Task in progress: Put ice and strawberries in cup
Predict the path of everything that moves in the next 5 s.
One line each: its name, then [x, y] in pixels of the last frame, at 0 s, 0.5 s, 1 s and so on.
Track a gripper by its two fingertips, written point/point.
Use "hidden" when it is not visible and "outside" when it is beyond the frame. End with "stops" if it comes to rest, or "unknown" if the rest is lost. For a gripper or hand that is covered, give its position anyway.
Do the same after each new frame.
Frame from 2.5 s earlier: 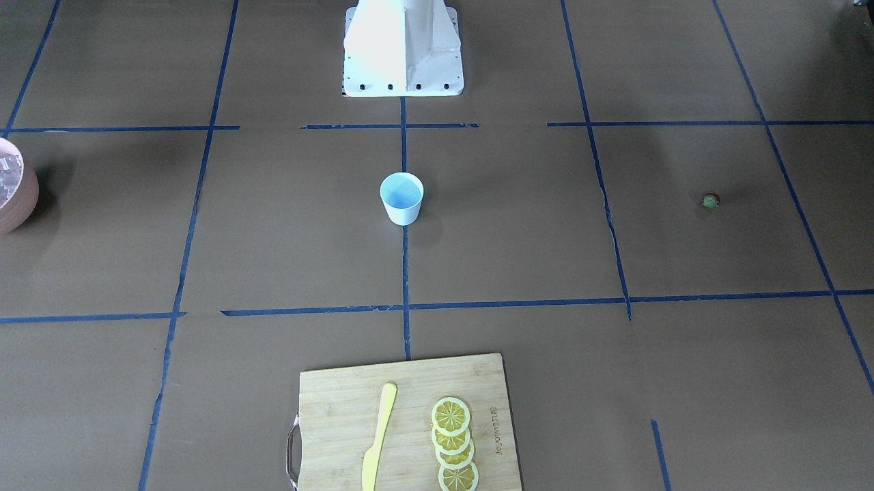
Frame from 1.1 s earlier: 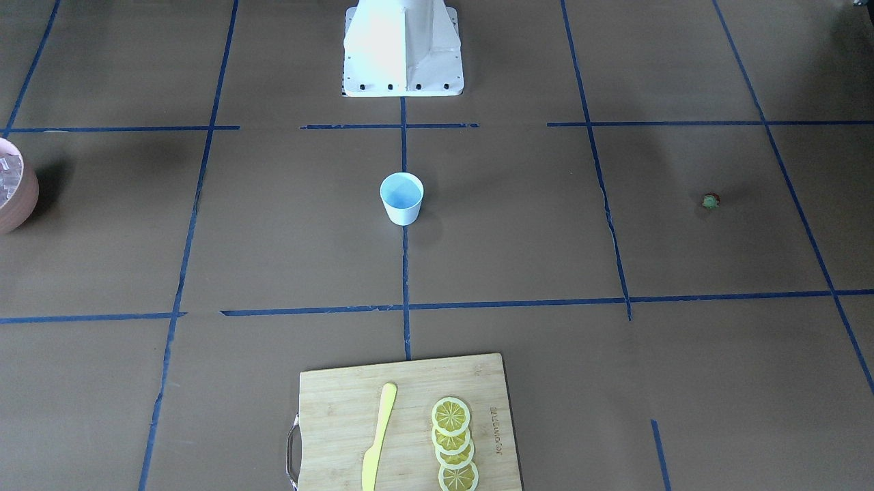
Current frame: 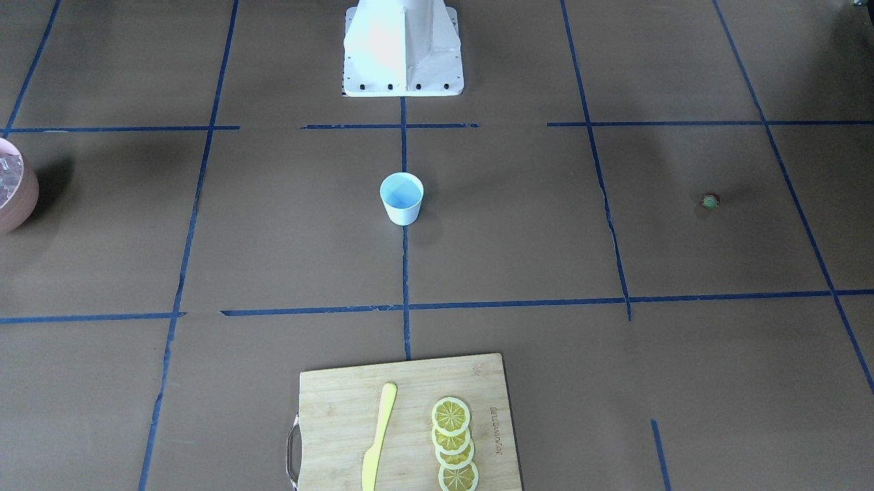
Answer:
clear ice cube: hidden hidden hidden hidden hidden [232, 214] [282, 205] [352, 193] [406, 184] [404, 191] [401, 198]
left gripper: outside outside outside outside outside [224, 213]/[242, 210] [274, 205]/[292, 203] [344, 195]/[361, 194] [389, 188]/[411, 188] [345, 195]/[382, 195] [300, 203]/[354, 201]

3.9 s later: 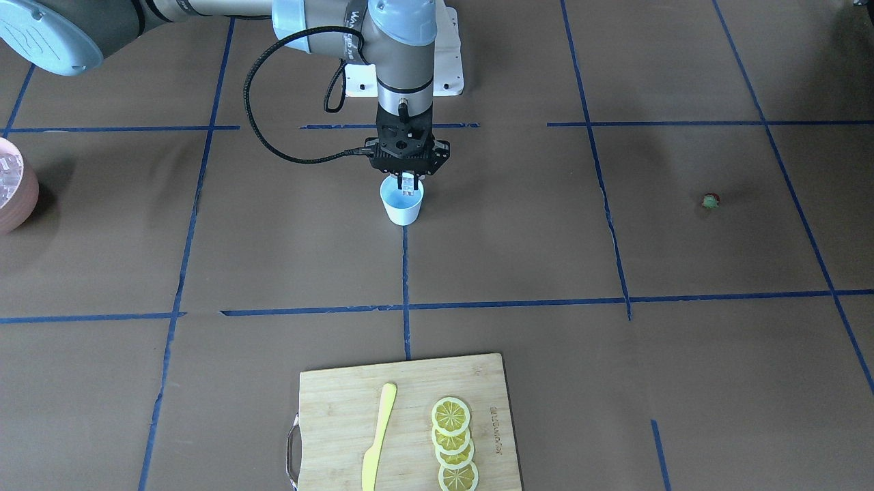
clear ice cube: [407, 183] [404, 190] [401, 197] stops
left gripper: [399, 187]/[417, 187] [354, 194]/[388, 193] [309, 201]/[360, 200] [202, 201]/[257, 197] [30, 195]/[80, 185] outside outside outside outside outside outside

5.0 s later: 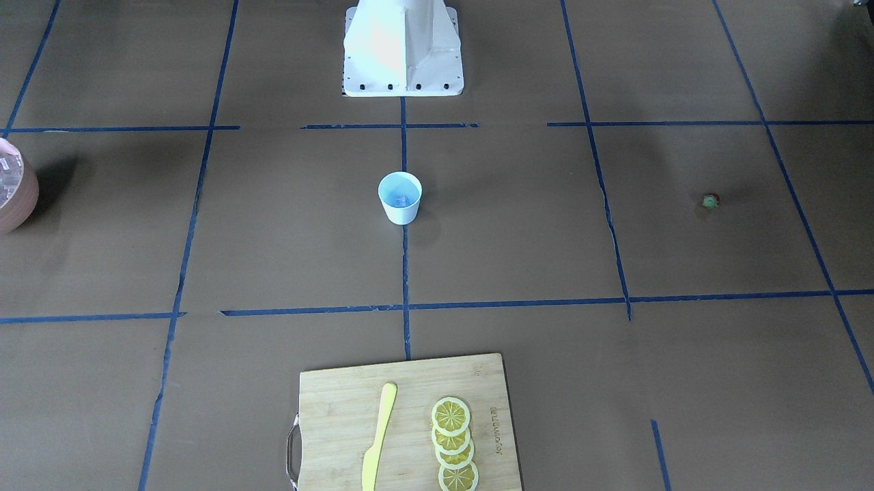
clear ice cube: hidden hidden hidden hidden hidden hidden hidden [32, 201] [160, 193] [289, 185] [387, 183]
left gripper: outside outside outside outside outside outside outside [22, 203]/[41, 199] [151, 195]/[170, 191] [281, 186]/[299, 184] [378, 180]/[396, 179]

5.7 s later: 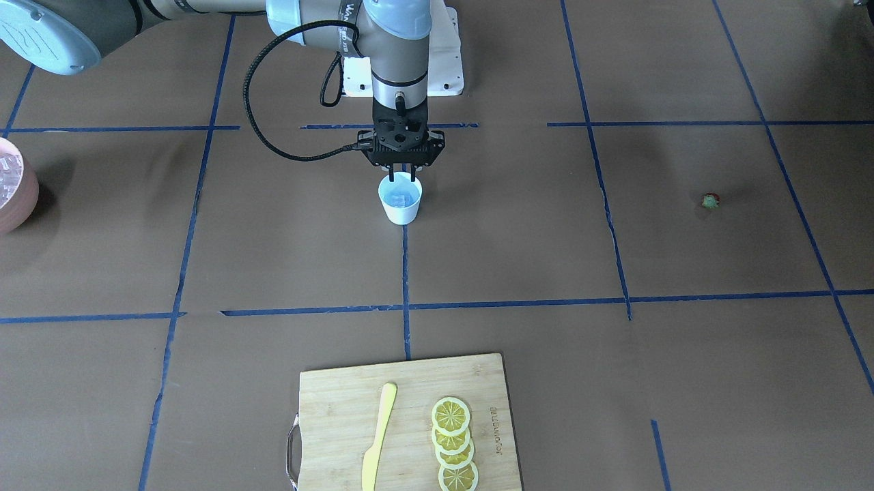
left gripper: [391, 180]/[412, 180] [277, 184]/[314, 178] [163, 189]/[216, 176] [49, 193]/[118, 175] outside outside outside outside outside outside outside

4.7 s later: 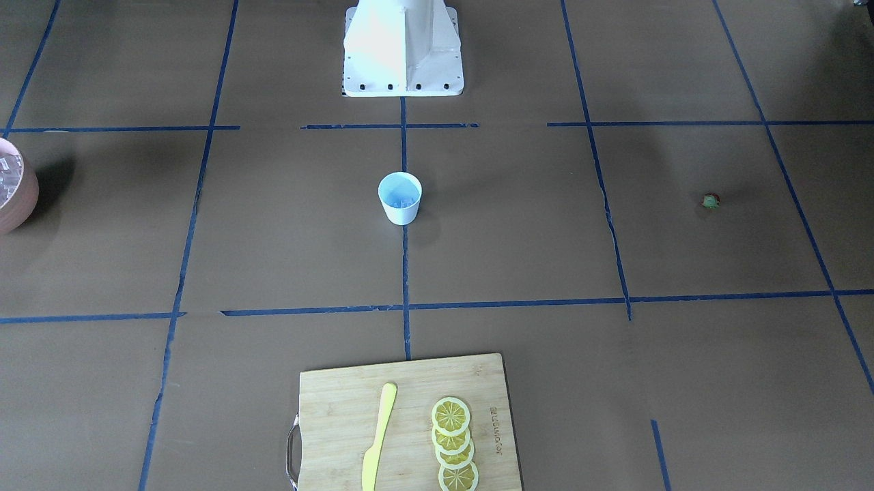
clear ice cube: hidden hidden hidden [272, 194] [326, 190] [388, 188] [397, 197] stops
left gripper: outside outside outside [262, 191]/[281, 190] [316, 188]/[334, 188] [377, 185]/[397, 186] [384, 183]/[413, 185] [378, 186]/[424, 187] [370, 188]/[427, 190] outside outside

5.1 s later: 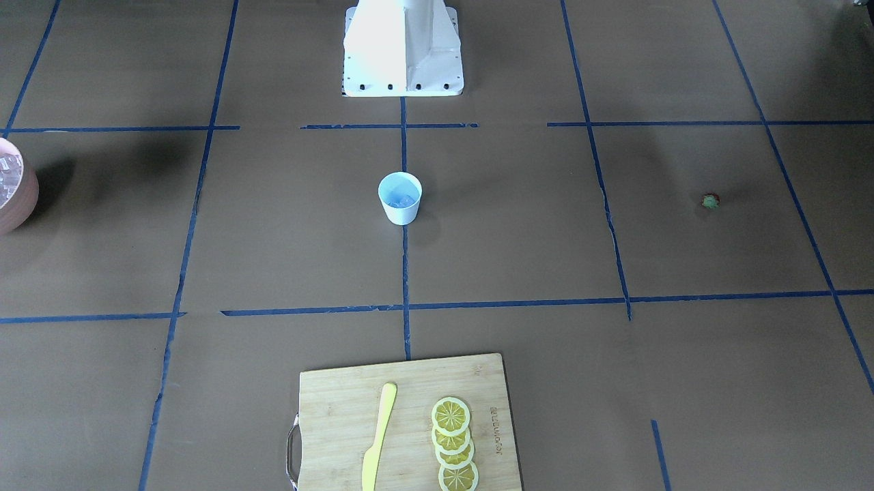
strawberry with green top: [710, 200] [710, 200] [710, 200] [710, 200] [710, 200] [710, 201] [711, 201] [711, 202] [691, 196] [649, 183] [606, 170]
right gripper: outside outside outside outside outside [707, 188]/[753, 192] [705, 192]/[740, 195] [703, 197]/[728, 199] [681, 193]/[700, 194] [638, 180]/[658, 181] [596, 167]/[616, 168]

